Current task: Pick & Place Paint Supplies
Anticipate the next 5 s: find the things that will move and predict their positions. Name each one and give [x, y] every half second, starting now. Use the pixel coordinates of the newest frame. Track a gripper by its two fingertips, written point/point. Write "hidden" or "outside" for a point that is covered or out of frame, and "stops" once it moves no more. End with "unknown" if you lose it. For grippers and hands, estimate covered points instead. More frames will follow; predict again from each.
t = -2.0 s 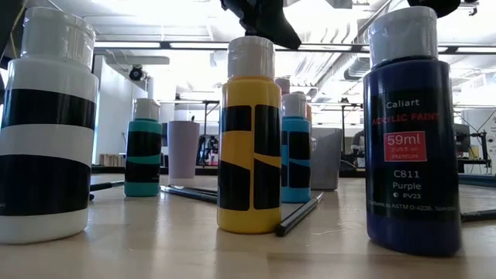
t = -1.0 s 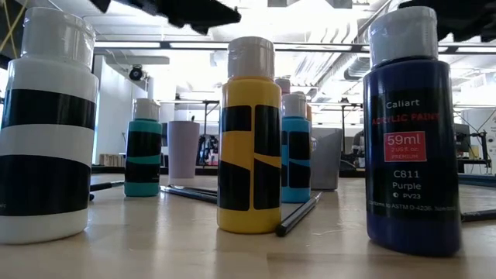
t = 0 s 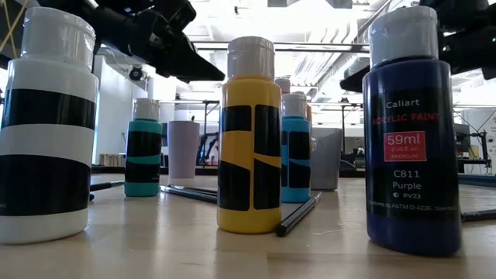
robot's left gripper: [224, 76]/[224, 76] [224, 83]/[224, 83] [223, 87]/[223, 87] [223, 87]/[223, 87] [222, 87]/[222, 87] [222, 87]/[222, 87] [222, 87]/[222, 87] [223, 84]/[223, 84] [237, 104]/[237, 104] [256, 127]/[256, 127] [261, 140]/[261, 140]
robot's right gripper: [338, 87]/[338, 87] [309, 108]/[309, 108] [301, 121]/[301, 121] [303, 127]/[303, 127] [301, 126]/[301, 126] [299, 124]/[299, 124] [300, 125]/[300, 125] [301, 117]/[301, 117] [318, 81]/[318, 81] [319, 76]/[319, 76] [319, 75]/[319, 75]

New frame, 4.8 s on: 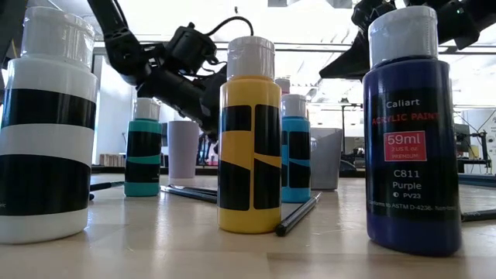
robot's left gripper: [261, 140]/[261, 140] [260, 141]/[260, 141] [257, 142]/[257, 142] [255, 143]/[255, 143] [253, 142]/[253, 142] [252, 137]/[252, 137] [251, 131]/[251, 131] stops
robot's right gripper: [319, 75]/[319, 75] [319, 76]/[319, 76] [319, 76]/[319, 76] [319, 76]/[319, 76] [319, 76]/[319, 76] [320, 79]/[320, 79] [313, 121]/[313, 121] [302, 126]/[302, 126] [301, 124]/[301, 124] stops

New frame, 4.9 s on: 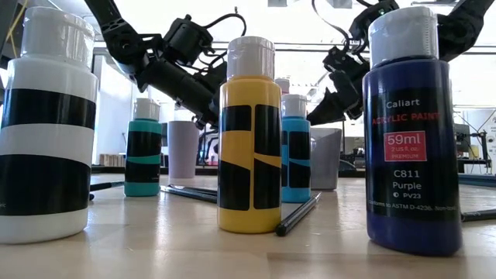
robot's left gripper: [251, 131]/[251, 131] [253, 131]/[253, 131] [254, 113]/[254, 113] [261, 102]/[261, 102] [275, 117]/[275, 117] [282, 121]/[282, 121] [281, 127]/[281, 127] [288, 136]/[288, 136] [283, 139]/[283, 139] [278, 143]/[278, 143] [277, 143]/[277, 143]
robot's right gripper: [302, 123]/[302, 123] [318, 102]/[318, 102] [322, 101]/[322, 101] [320, 99]/[320, 99] [320, 101]/[320, 101] [323, 105]/[323, 105] stops

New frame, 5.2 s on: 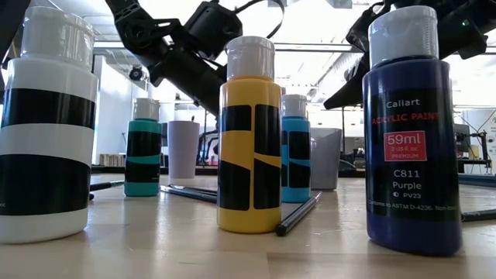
robot's left gripper: [279, 141]/[279, 141] [280, 138]/[280, 138] [284, 134]/[284, 134] [295, 118]/[295, 118] [248, 81]/[248, 81] [227, 93]/[227, 93] [193, 62]/[193, 62] [179, 65]/[179, 65] [184, 53]/[184, 53] [184, 55]/[184, 55] [181, 61]/[181, 61]
robot's right gripper: [323, 106]/[323, 106] [323, 106]/[323, 106] [323, 106]/[323, 106] [323, 106]/[323, 106] [323, 104]/[323, 104] [319, 89]/[319, 89] [313, 77]/[313, 77] [330, 77]/[330, 77] [374, 50]/[374, 50] [395, 52]/[395, 52] [396, 51]/[395, 53]

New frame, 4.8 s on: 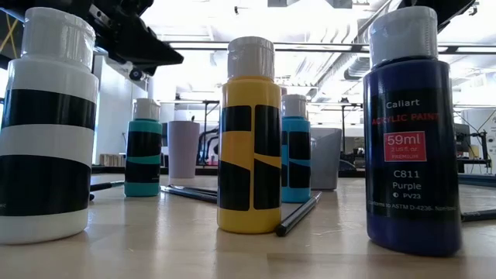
robot's right gripper: [392, 53]/[392, 53] [403, 45]/[393, 58] [419, 37]/[399, 61] [420, 38]/[400, 62] [420, 90]/[398, 103] [416, 109]/[395, 116] [411, 110]/[397, 116] [410, 111]/[399, 115] [410, 110]/[399, 114] [409, 109]/[398, 113] [388, 70]/[379, 76]

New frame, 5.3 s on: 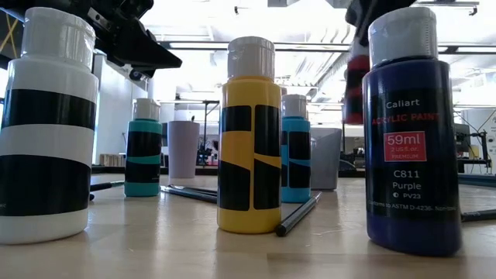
red paint bottle: [359, 83] [320, 75] [305, 101] [297, 129] [303, 138] [310, 147] [315, 152] stops
robot's right gripper: [356, 46]/[350, 52] [321, 43]/[318, 48] [303, 75]/[301, 78] [294, 104]/[292, 106] [304, 123]/[302, 125] [303, 126]/[301, 128] [307, 123]/[305, 125] [309, 115]/[304, 118] [309, 90]/[304, 95] [327, 81]/[323, 87] [332, 82]/[332, 82]

